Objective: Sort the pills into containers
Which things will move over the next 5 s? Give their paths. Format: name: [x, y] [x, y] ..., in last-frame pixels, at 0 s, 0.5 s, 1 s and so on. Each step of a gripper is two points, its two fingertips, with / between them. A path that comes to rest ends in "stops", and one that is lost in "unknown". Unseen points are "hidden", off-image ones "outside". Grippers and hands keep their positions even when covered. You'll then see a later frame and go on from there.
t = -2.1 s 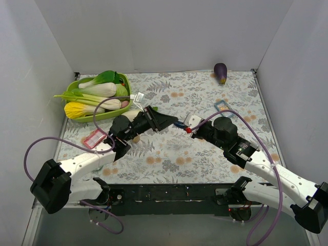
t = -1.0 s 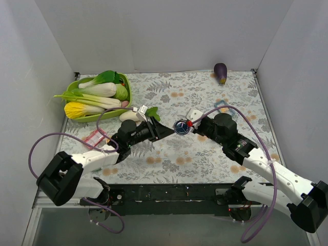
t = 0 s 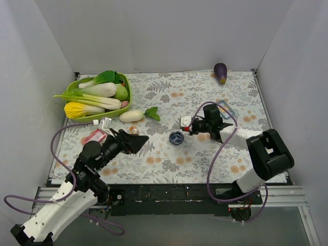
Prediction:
round blue pill case: [176, 138] [174, 133] stops
robot's left gripper: [139, 135]/[148, 136] [134, 139]/[144, 140] [136, 141]/[146, 142] [138, 142]/[148, 143] [138, 141]/[148, 143] [138, 142]/[148, 144] [138, 143]/[148, 144] [134, 141]/[147, 141] [130, 131]/[146, 129] [128, 130]/[138, 130] [134, 129]/[140, 129]
robot's right gripper: [180, 127]/[180, 127] [175, 121]/[174, 118] [174, 120]/[174, 108] [176, 124]/[176, 124] [174, 130]/[174, 124] [175, 134]/[173, 121] [175, 135]/[172, 121] [175, 134]/[173, 119] [176, 131]/[177, 115] [182, 149]/[183, 133] [182, 152]/[181, 135]

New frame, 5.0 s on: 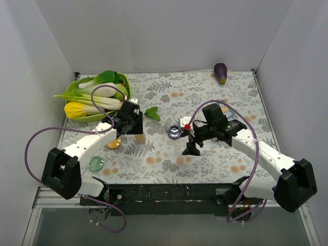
clear bottle of yellow pills: [138, 136] [165, 137] [168, 136] [172, 143] [173, 146] [174, 146] [175, 144] [177, 141] [179, 143] [181, 149] [181, 149]
small gold bottle cap: hidden hidden hidden [167, 143] [167, 145] [168, 145] hidden hidden [173, 141] [175, 148] [175, 148]
robot's left gripper: [135, 130]/[141, 130] [155, 131]/[159, 131] [161, 130]/[165, 130] [155, 131]/[160, 146] [170, 137]/[172, 157] [171, 140]/[173, 148] [171, 141]/[174, 143] [170, 145]/[179, 135] [161, 156]/[165, 170] [171, 142]/[174, 161] [179, 146]/[179, 152]
robot's right gripper: [182, 154]/[180, 137] [170, 147]/[170, 131] [166, 143]/[166, 134] [173, 153]/[170, 143] [174, 155]/[171, 145] [174, 156]/[172, 146] [176, 153]/[175, 142] [177, 147]/[178, 137] [180, 152]/[179, 141] [182, 158]/[179, 147] [182, 158]/[179, 148]

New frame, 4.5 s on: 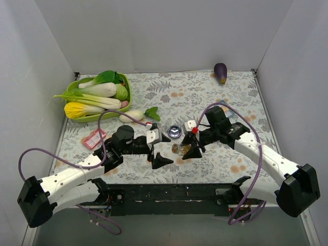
clear bottle of yellow pills: [181, 149] [181, 149] [183, 143] [183, 141] [183, 146] [184, 149] [184, 148] [185, 147] [185, 146] [186, 146] [187, 134]
small gold bottle cap: [175, 149] [175, 148] hidden [176, 140] [177, 145] [177, 148] [178, 146] [178, 145] hidden hidden hidden
robot's left gripper: [172, 142]/[174, 161] [179, 146]/[179, 152] [177, 140]/[181, 141] [173, 144]/[184, 136] [164, 144]/[169, 163] [178, 141]/[179, 152] [179, 143]/[180, 153] [180, 147]/[181, 152] [178, 144]/[182, 144] [178, 145]/[182, 142] [153, 145]/[156, 142]
robot's right gripper: [182, 158]/[179, 147] [182, 158]/[179, 148] [181, 151]/[180, 141] [183, 149]/[183, 139] [183, 155]/[181, 145] [184, 158]/[181, 148] [184, 158]/[181, 148] [184, 158]/[181, 148] [184, 153]/[183, 143] [184, 154]/[183, 143] [185, 149]/[185, 139]

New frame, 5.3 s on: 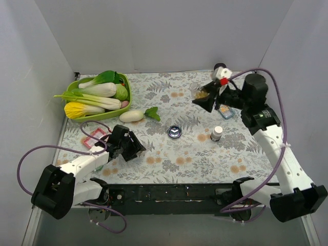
clear bottle of yellow pills: [199, 92] [228, 61] [237, 53] [211, 108] [200, 127] [192, 131] [188, 128] [187, 128] [187, 128] hidden hidden
robot's left gripper: [138, 155]/[145, 150] [134, 154]/[147, 145] [138, 150]/[150, 144] [138, 144]/[151, 142] [135, 132]/[149, 136] [133, 129]/[147, 133] stops
robot's right gripper: [192, 101]/[197, 90] [212, 68]/[221, 57] [229, 54]/[239, 48] [202, 113]/[208, 99] [189, 142]/[191, 132] [187, 139]/[189, 132] [187, 140]/[190, 133] [189, 140]/[192, 133] [188, 139]/[190, 132] stops

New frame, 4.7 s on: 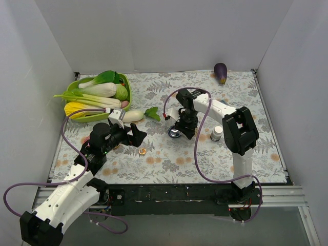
clear bottle of yellow pills: hidden hidden hidden [186, 131] [186, 131] [185, 131] [183, 131] [183, 130] [182, 127] [181, 124] [188, 129]
robot's left gripper: [132, 128]/[146, 133] [132, 128]/[147, 133] [133, 129]/[147, 133] [133, 129]/[147, 134] [133, 129]/[147, 134] [133, 129]/[147, 134] [133, 129]/[147, 134] [133, 129]/[147, 134] [133, 129]/[147, 134] [133, 130]/[147, 133] [137, 140]/[150, 139]
robot's right gripper: [189, 138]/[191, 131] [189, 138]/[191, 130] [189, 137]/[190, 130] [189, 138]/[190, 130] [189, 138]/[190, 131] [187, 138]/[189, 130] [186, 137]/[188, 130] [185, 136]/[187, 129] [185, 134]/[187, 127] [182, 130]/[184, 121] [182, 135]/[185, 123]

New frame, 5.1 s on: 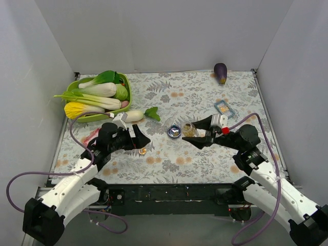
clear bottle of yellow pills: [189, 130] [191, 138] [191, 141] [191, 142] [190, 145] [188, 143] [185, 142] [184, 142] [184, 143] [183, 148] [182, 156]
small gold bottle cap: [142, 151] hidden hidden hidden [161, 142] hidden hidden hidden [177, 140] [177, 142] hidden
robot's left gripper: [138, 141]/[150, 140] [142, 151]/[155, 150] [137, 149]/[150, 148] [139, 147]/[147, 147] [159, 141]/[164, 141] [177, 135]/[179, 133] [178, 138]/[180, 136] [177, 137]/[181, 136] [178, 138]/[183, 138] [179, 141]/[183, 142] [176, 140]/[182, 150]
robot's right gripper: [183, 136]/[186, 124] [185, 145]/[188, 134] [185, 148]/[188, 137] [185, 148]/[189, 137] [185, 152]/[188, 140] [183, 151]/[185, 139] [181, 150]/[183, 139] [181, 149]/[183, 138] [182, 150]/[184, 140] [181, 155]/[182, 146] [180, 159]/[177, 151]

